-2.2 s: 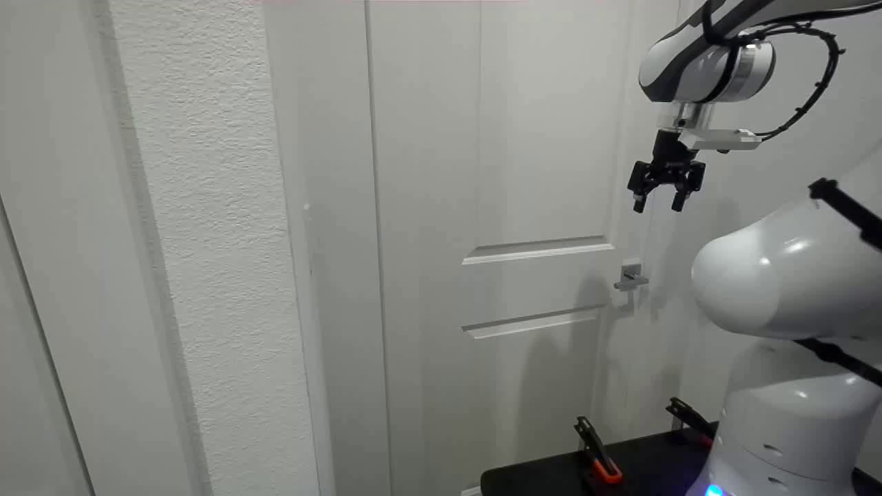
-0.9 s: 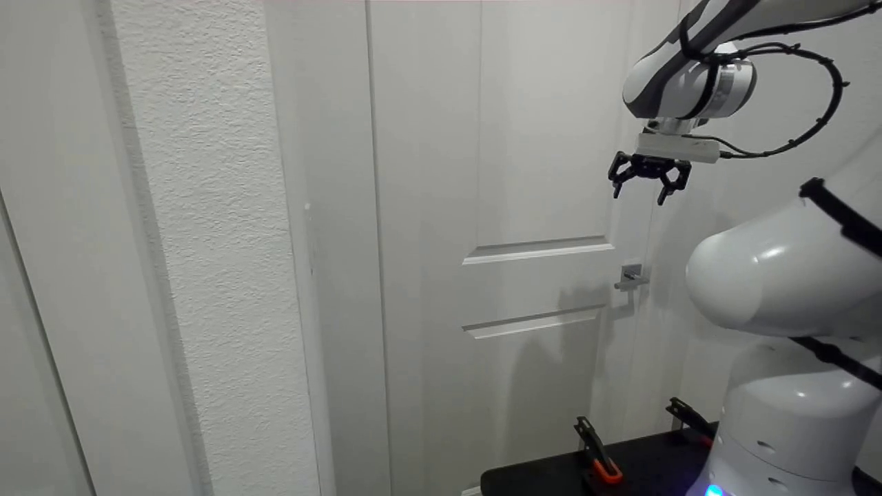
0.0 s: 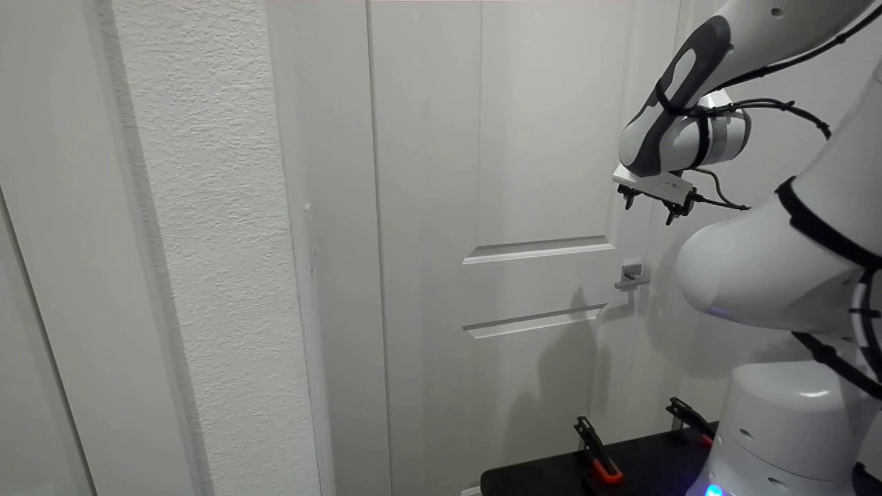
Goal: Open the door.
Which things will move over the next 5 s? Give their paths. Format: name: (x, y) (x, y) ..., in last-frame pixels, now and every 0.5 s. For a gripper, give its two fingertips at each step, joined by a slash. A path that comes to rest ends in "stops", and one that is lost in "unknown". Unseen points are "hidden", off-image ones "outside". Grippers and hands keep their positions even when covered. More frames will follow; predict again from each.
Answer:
gripper: (668, 221)/(631, 208) (661, 240)/(626, 225) (667, 248)/(633, 233) (668, 247)/(635, 233) (664, 246)/(632, 231) (665, 255)/(635, 239) (648, 268)/(619, 253) (637, 279)/(610, 264) (637, 293)/(610, 278) (631, 301)/(611, 290) (626, 294)/(622, 292)

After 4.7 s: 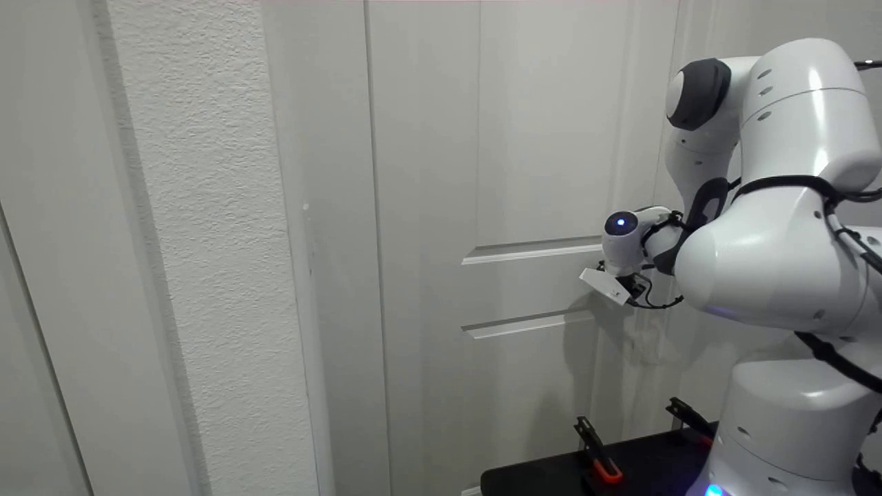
gripper: (628, 299)/(613, 290) (626, 295)/(624, 294) (626, 302)/(624, 301) (627, 318)/(625, 318) (639, 332)/(637, 331) (631, 338)/(618, 333) (630, 321)/(603, 307) (627, 310)/(600, 295) (628, 290)/(602, 275) (639, 289)/(613, 273) (651, 297)/(624, 281)

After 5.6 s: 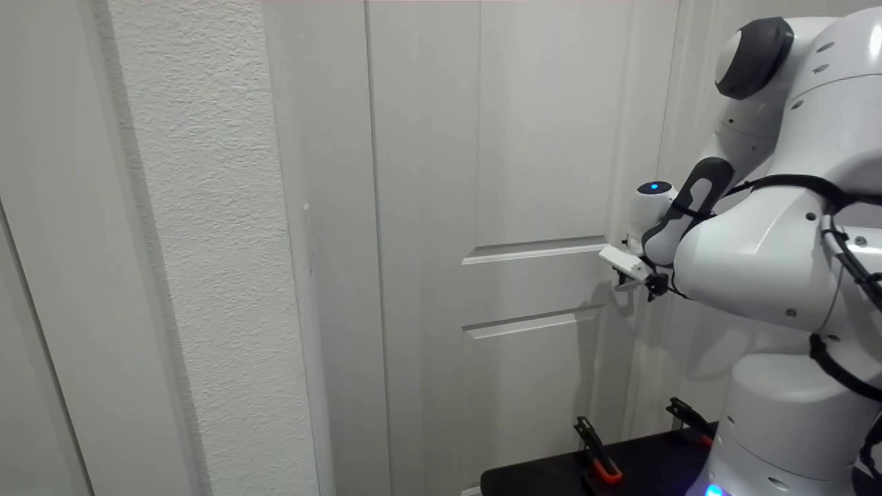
gripper: (651, 299)/(624, 283) (642, 295)/(627, 286) (636, 296)/(630, 292) (638, 297)/(631, 294) (639, 298)/(632, 295) (638, 296)/(631, 294) (632, 292)/(625, 290) (630, 291)/(623, 289) (626, 289)/(620, 287) (619, 286)/(613, 283) (613, 282)/(607, 279)

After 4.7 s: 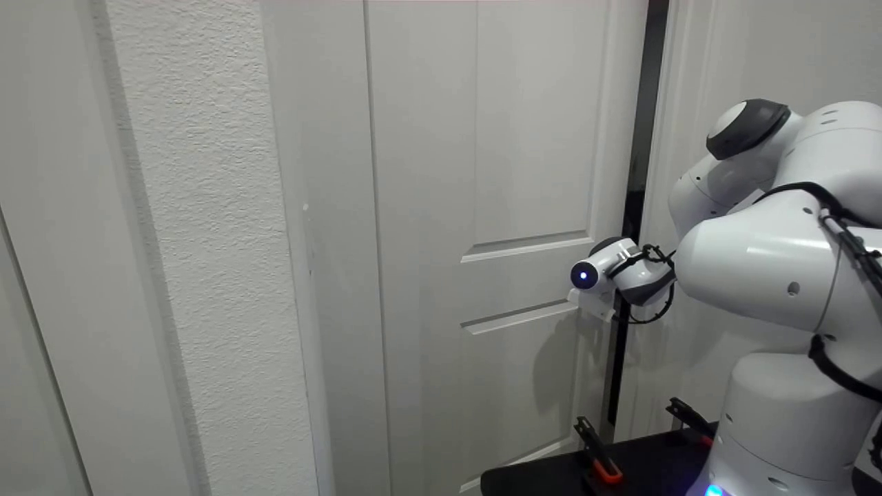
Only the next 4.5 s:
gripper: (616, 284)/(610, 282) (611, 281)/(605, 279) (606, 279)/(601, 276) (599, 276)/(591, 271) (594, 278)/(573, 266) (593, 269)/(570, 256) (601, 267)/(578, 252) (601, 260)/(579, 244) (594, 257)/(570, 242) (593, 258)/(568, 243)

